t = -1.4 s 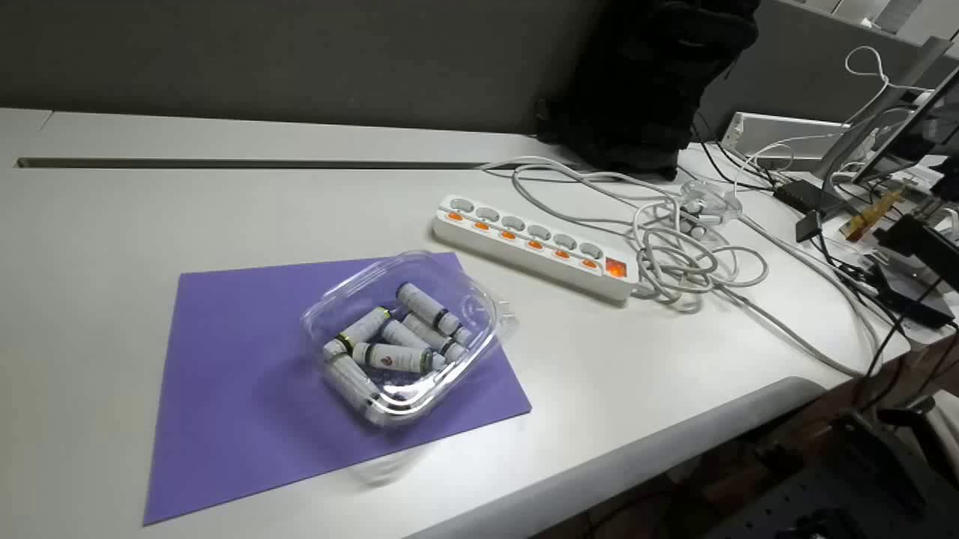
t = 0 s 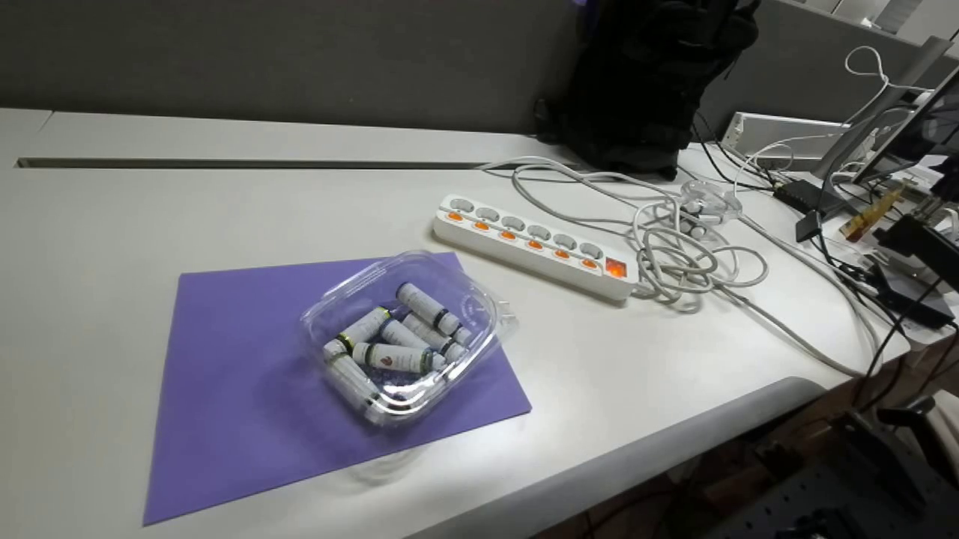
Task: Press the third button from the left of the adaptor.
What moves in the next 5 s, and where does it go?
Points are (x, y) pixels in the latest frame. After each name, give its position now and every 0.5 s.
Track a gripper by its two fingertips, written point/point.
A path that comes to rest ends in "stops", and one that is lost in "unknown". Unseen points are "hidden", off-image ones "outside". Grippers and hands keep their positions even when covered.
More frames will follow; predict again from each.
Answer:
black robot gripper: (583, 60)/(677, 79) (548, 123)/(637, 141) (534, 145)/(620, 162) (529, 156)/(603, 170) (519, 183)/(563, 192) (510, 211)/(524, 213) (503, 225)/(507, 226) (502, 231)/(507, 232) stops

